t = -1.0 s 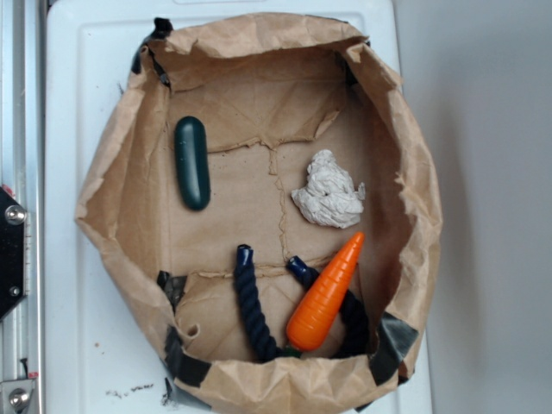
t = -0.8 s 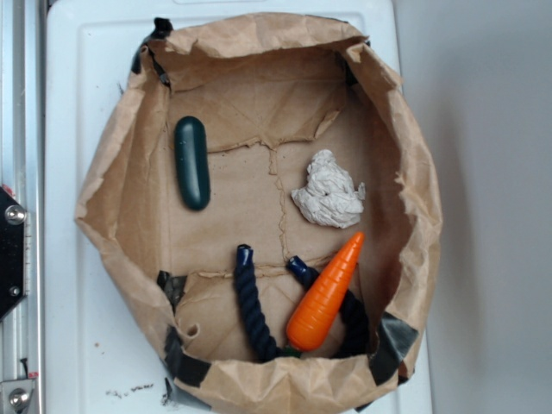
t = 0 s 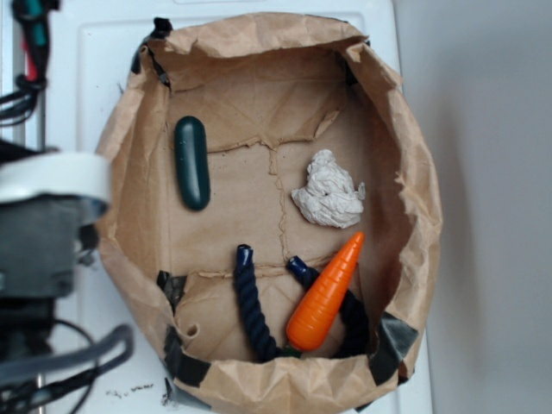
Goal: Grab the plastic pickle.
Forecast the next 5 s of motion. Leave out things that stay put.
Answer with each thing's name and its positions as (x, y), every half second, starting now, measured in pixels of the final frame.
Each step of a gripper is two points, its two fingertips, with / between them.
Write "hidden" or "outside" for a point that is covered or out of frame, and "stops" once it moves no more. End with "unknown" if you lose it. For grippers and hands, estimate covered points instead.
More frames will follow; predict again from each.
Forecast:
dark green plastic pickle: (192, 163) hidden hidden (192, 163) (192, 163) (192, 163) (192, 163) (192, 163) (192, 163) (197, 171) (205, 184)
robot gripper: outside (164, 246)/(246, 341) (171, 173)/(257, 272) (179, 160)/(273, 236) (181, 157)/(276, 229) (194, 171)/(277, 229) (189, 168)/(264, 211) (179, 160)/(247, 190) (176, 157)/(240, 172) (180, 168)/(240, 178) (181, 185)/(235, 195)

